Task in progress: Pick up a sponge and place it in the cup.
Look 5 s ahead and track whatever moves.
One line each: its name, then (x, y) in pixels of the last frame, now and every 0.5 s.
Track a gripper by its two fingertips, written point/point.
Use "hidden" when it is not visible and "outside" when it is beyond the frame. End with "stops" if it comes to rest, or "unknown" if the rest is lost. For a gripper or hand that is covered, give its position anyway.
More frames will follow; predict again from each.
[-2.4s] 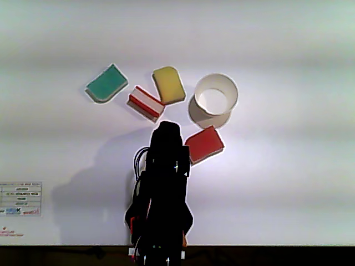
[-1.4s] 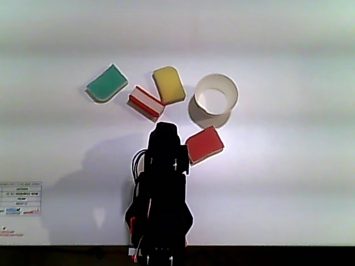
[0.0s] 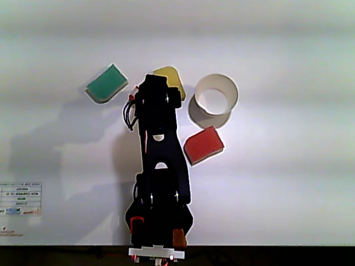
red and white striped sponge: (146, 103) (146, 103) (146, 103) (146, 102) (147, 93) (147, 83) (169, 74) (200, 77) (217, 85) (218, 91) (217, 94)
yellow sponge: (169, 85) (169, 85) (169, 85) (169, 85) (170, 81) (171, 77) stops
black robot gripper: (156, 89)/(155, 102) (154, 85)/(152, 109) (154, 92)/(150, 113) (155, 99)/(151, 111) (154, 89)/(150, 101) (153, 79)/(149, 91) (175, 70)/(170, 81) (206, 73)/(200, 84) (221, 80)/(215, 91) (226, 81)/(217, 96) (220, 86)/(211, 104)

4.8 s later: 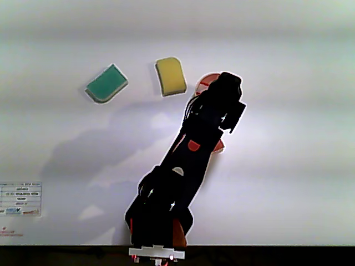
black robot gripper: (229, 80)/(217, 99) (208, 95)/(201, 111) (187, 110)/(184, 124) (176, 120)/(174, 129) (170, 126)/(169, 132) (167, 129)/(167, 133) stops

